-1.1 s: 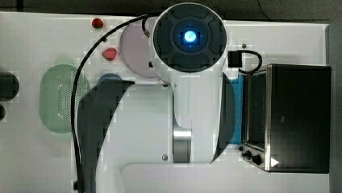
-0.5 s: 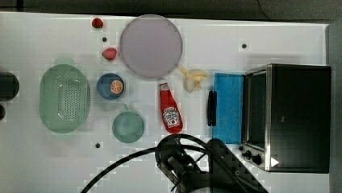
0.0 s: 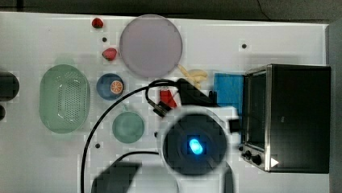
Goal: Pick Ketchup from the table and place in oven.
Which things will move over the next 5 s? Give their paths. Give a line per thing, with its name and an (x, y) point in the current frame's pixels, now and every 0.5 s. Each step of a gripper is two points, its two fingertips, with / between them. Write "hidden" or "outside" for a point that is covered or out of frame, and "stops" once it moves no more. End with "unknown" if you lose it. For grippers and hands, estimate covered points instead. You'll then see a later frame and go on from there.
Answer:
red ketchup bottle: (170, 108) (170, 108) (168, 108) (167, 108) (164, 107) (166, 106) (173, 105) (201, 101) (220, 104) (238, 109) (251, 112)
gripper: (196, 134)/(169, 112) (188, 134)/(164, 127) (185, 116)/(161, 117) (185, 119)/(163, 120) (174, 115)/(155, 118) (175, 113)/(160, 115) (182, 114)/(166, 116) (209, 106)/(191, 108) (224, 116)/(208, 116) (245, 125)/(230, 123) (256, 125)/(241, 124)

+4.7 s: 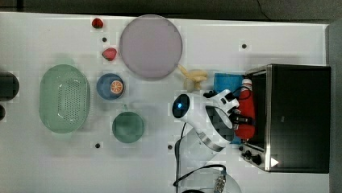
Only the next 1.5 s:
red ketchup bottle: (245, 111) (255, 112) (263, 114) (260, 114)
gripper: (249, 122)/(235, 120) (257, 124)/(242, 123) (255, 118)/(234, 115) (247, 112)/(225, 103)

